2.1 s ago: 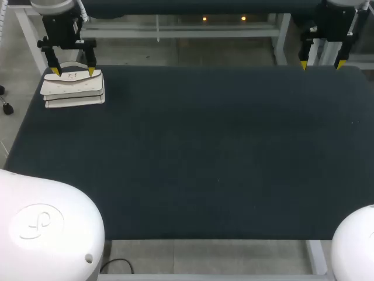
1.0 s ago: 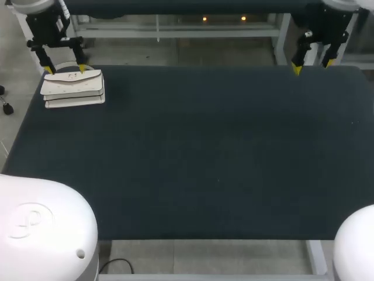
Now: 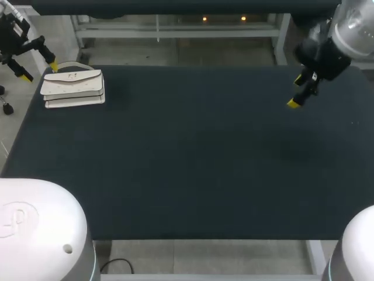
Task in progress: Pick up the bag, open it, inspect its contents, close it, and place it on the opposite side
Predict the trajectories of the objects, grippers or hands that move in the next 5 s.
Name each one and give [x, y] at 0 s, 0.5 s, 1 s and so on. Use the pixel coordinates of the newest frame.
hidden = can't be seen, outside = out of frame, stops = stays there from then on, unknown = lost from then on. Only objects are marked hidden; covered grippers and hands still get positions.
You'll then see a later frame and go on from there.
white handbag: [73, 87] [73, 87] [73, 87] [73, 87] [73, 87] [73, 87] [73, 87] [73, 87] [73, 87] [79, 89] [93, 93]
robot's left gripper: [41, 72] [36, 74] [29, 76] [30, 77] [26, 79] [29, 83] [32, 83] [37, 85] [40, 86] [45, 85] [62, 89]
robot's right gripper: [296, 91] [280, 100] [269, 112] [263, 110] stops

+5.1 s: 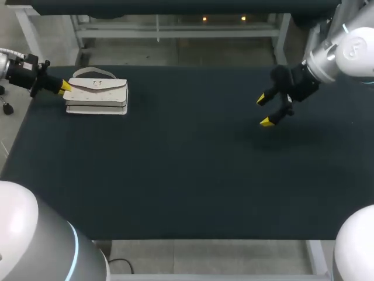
white handbag: [96, 94] [103, 98] [110, 101] [129, 109] [149, 115] [162, 117] [170, 120] [172, 121] stops
robot's left gripper: [66, 89] [81, 94] [81, 95] [99, 102] [118, 111] [130, 114] [140, 117] [137, 115] [135, 115] [140, 115] [144, 117]

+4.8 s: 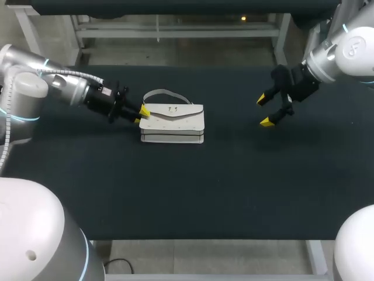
white handbag: [172, 121] [176, 122] [189, 124] [200, 125] [205, 123] stops
robot's left gripper: [144, 116] [146, 119] [160, 119] [173, 119] [177, 119] [177, 118] [168, 111] [144, 98] [130, 88] [130, 83] [130, 81]
robot's right gripper: [263, 111] [263, 111] [263, 111] [263, 111] [263, 111] [263, 111] [263, 111] [258, 98] [251, 97] [242, 105] [241, 106]

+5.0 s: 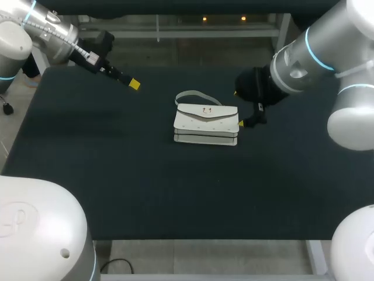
robot's left gripper: [130, 81] [145, 78] [147, 81] [147, 87] [153, 91] [156, 94] [158, 95] [158, 96] [160, 96] [172, 93] [182, 102]
robot's right gripper: [241, 106] [225, 125] [232, 132] [228, 130] [230, 128] [230, 128] [229, 127] stops

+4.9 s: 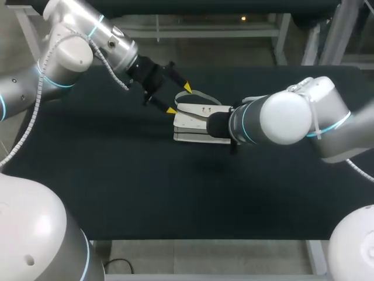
robot's left gripper: [181, 99] [188, 108] [192, 112] [197, 112] [197, 107] [191, 92] [191, 93] [194, 96] [197, 95] stops

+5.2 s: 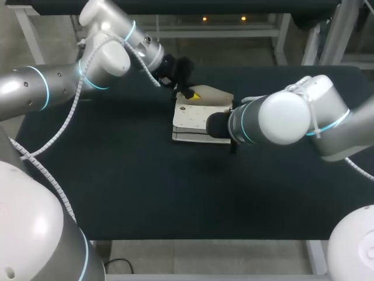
white handbag: [204, 117] [200, 111] [197, 106] [194, 101] [195, 99] [195, 97] stops
robot's left gripper: [197, 95] [196, 85] [192, 73] [189, 72] [190, 69] [188, 65] stops
robot's right gripper: [226, 126] [230, 119] [233, 106] [231, 103] [225, 84] [217, 81] [216, 83] [212, 82] [211, 87] [211, 93] [212, 90]

